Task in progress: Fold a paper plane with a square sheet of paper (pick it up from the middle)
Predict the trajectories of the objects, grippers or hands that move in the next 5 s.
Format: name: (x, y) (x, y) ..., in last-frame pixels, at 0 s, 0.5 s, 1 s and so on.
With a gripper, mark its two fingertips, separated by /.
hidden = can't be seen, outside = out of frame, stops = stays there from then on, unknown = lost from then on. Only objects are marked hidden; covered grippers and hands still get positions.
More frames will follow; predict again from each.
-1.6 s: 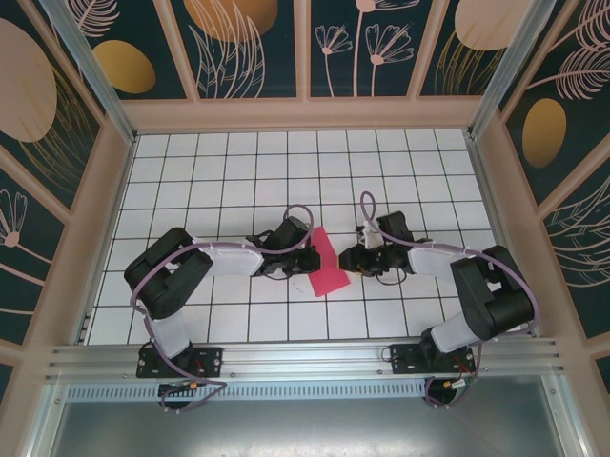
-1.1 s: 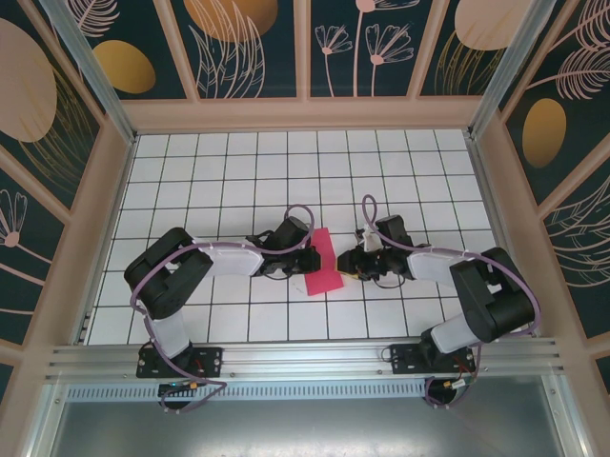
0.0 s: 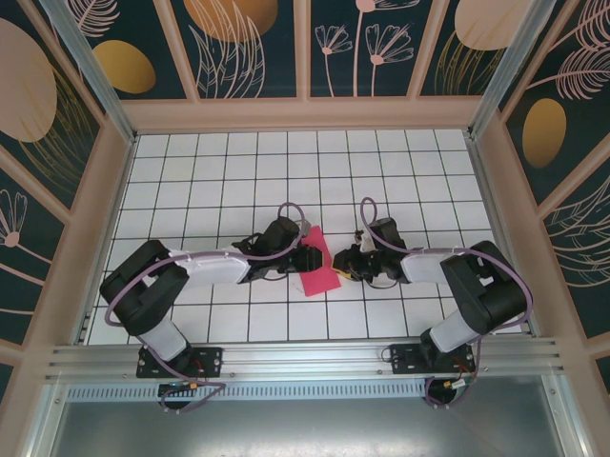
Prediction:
red paper sheet: (315, 261) (313, 261) (313, 261) (312, 260) (312, 259) (311, 256) (306, 249) (304, 248) (302, 249) (300, 250) (297, 249)
robot's left gripper: (314, 261)/(322, 260) (313, 279)/(327, 284) (315, 276)/(333, 289) (314, 275)/(330, 288) (321, 277)/(322, 277) (314, 271)/(315, 271) (312, 266)/(313, 266) (307, 265)/(308, 265) (308, 267)/(308, 267) (308, 268)/(308, 268) (303, 269)/(303, 269)
robot's right gripper: (331, 266)/(336, 269) (330, 266)/(331, 267) (329, 266)/(330, 266) (330, 264)/(331, 265) (328, 262)/(330, 264) (330, 249)/(338, 254) (335, 251)/(339, 254) (325, 254)/(326, 255) (320, 252)/(321, 252) stops

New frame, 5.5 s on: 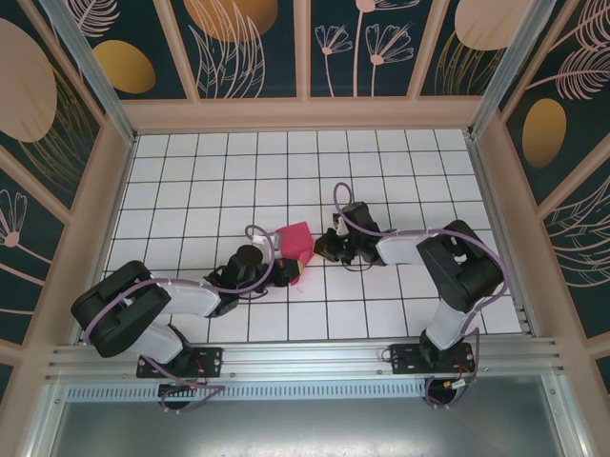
robot's left gripper: (301, 265)/(301, 265) (300, 266)/(300, 266) (296, 267)/(296, 267) (292, 265)/(292, 264) (286, 269)/(287, 269) (286, 270)/(287, 270) (289, 268)/(290, 268) stops
robot's right gripper: (314, 250)/(314, 251) (309, 250)/(310, 251) (305, 252)/(306, 252) (306, 252)/(306, 252) (305, 251)/(306, 251) (305, 251)/(306, 251) (306, 250)/(307, 250) (305, 250)/(308, 250) (310, 235)/(318, 236) (314, 234)/(318, 235) (308, 249)/(309, 250)

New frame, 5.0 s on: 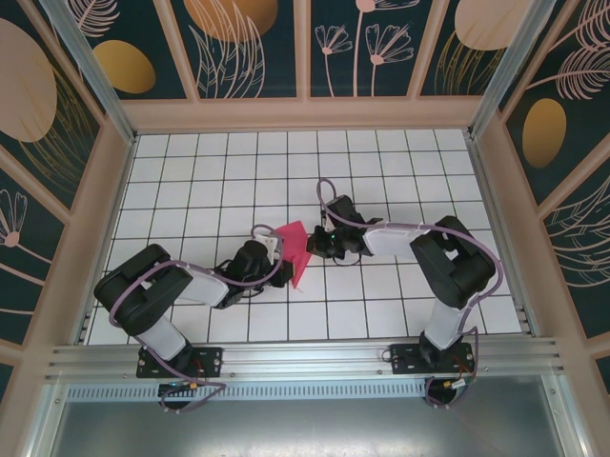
robot's left gripper: (293, 268)/(293, 268) (293, 268)/(293, 268) (291, 267)/(291, 267) (291, 267)/(291, 267) (291, 267)/(291, 267) (280, 250)/(289, 250) (295, 254)/(296, 254) (290, 261)/(291, 261) stops
robot's right gripper: (308, 249)/(309, 249) (307, 251)/(308, 251) (307, 250)/(308, 251) (302, 245)/(303, 246) (304, 255)/(305, 255) (304, 255)/(305, 255) (304, 255)/(305, 255) (304, 255)/(305, 255) (302, 250)/(303, 250) (305, 260)/(305, 261) (299, 260)/(301, 260)

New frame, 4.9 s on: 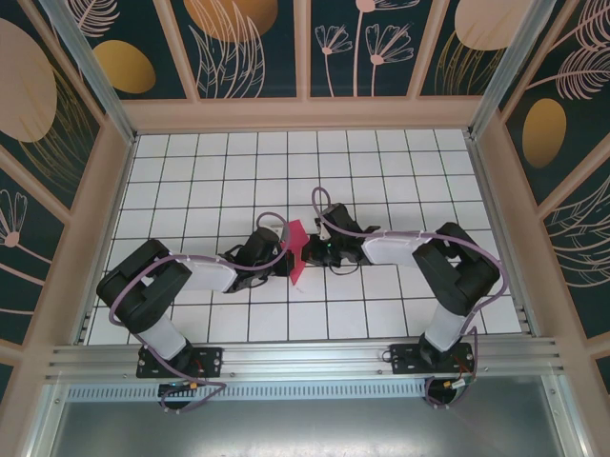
robot's right gripper: (303, 258)/(304, 259) (298, 271)/(299, 271) (299, 271)/(300, 272) (295, 278)/(296, 278) (293, 276)/(294, 277) (291, 282)/(292, 283) (297, 268)/(298, 269) (302, 266)/(303, 266) (304, 245)/(305, 246) (305, 252)/(307, 252) (306, 243)/(307, 243)

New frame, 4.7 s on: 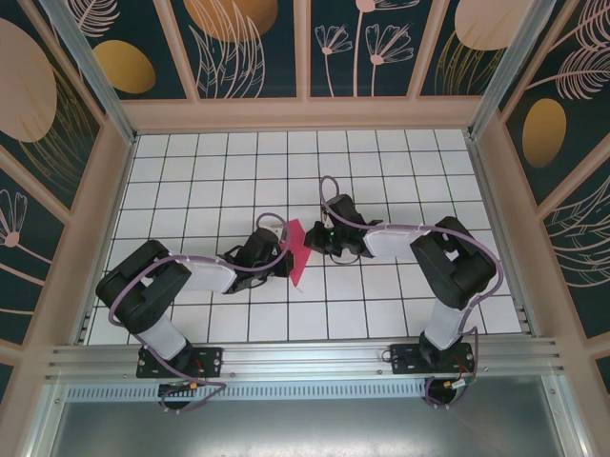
robot's left gripper: (291, 261)/(292, 261) (291, 261)/(292, 261) (290, 261)/(291, 261) (290, 262)/(290, 262) (290, 262)/(290, 262) (290, 262)/(290, 262) (290, 262)/(290, 262) (289, 262)/(290, 262) (289, 262)/(289, 262) (284, 262)/(288, 262) (285, 247)/(286, 247)
robot's right gripper: (306, 243)/(307, 244) (307, 245)/(308, 245) (307, 241)/(308, 241) (308, 242)/(309, 242) (296, 276)/(297, 276) (291, 287)/(292, 287) (291, 281)/(291, 282) (292, 284)/(293, 284) (305, 258)/(306, 259) (301, 250)/(302, 250) (300, 250)/(301, 250)

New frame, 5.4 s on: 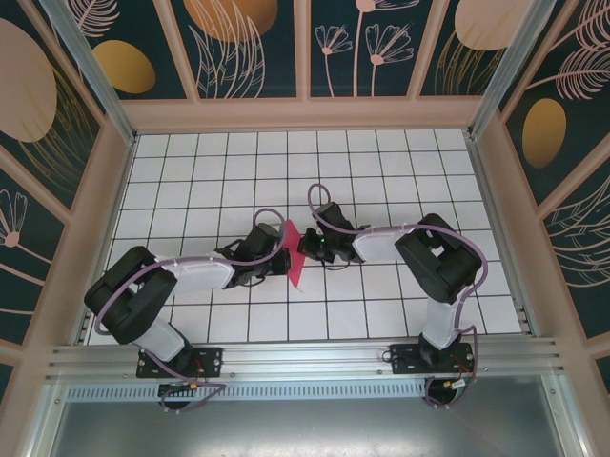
robot's left gripper: (287, 261)/(288, 261) (287, 263)/(288, 263) (284, 259)/(287, 259) (280, 264)/(282, 264) (281, 264)/(282, 264) (281, 264)/(282, 264) (281, 260)/(289, 258) (278, 247)/(293, 236) (285, 253)/(299, 241) (290, 248)/(297, 243) (290, 248)/(294, 246)
robot's right gripper: (300, 249)/(301, 250) (305, 232)/(312, 236) (306, 242)/(314, 245) (303, 244)/(311, 247) (296, 250)/(303, 253) (297, 259)/(302, 260) (300, 262)/(301, 262) (298, 259)/(299, 259) stops

